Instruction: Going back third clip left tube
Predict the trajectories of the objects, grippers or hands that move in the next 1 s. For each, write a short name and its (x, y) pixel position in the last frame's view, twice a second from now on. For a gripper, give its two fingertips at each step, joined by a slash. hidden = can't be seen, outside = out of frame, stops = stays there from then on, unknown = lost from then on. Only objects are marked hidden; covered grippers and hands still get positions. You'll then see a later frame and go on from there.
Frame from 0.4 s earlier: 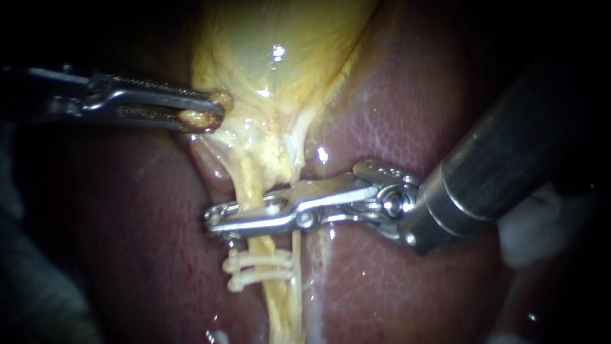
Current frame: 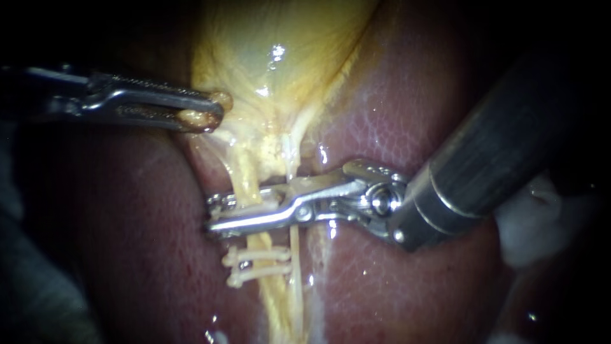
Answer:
right gripper: (209, 202)/(207, 228) (260, 189)/(255, 238) (355, 167)/(354, 230)

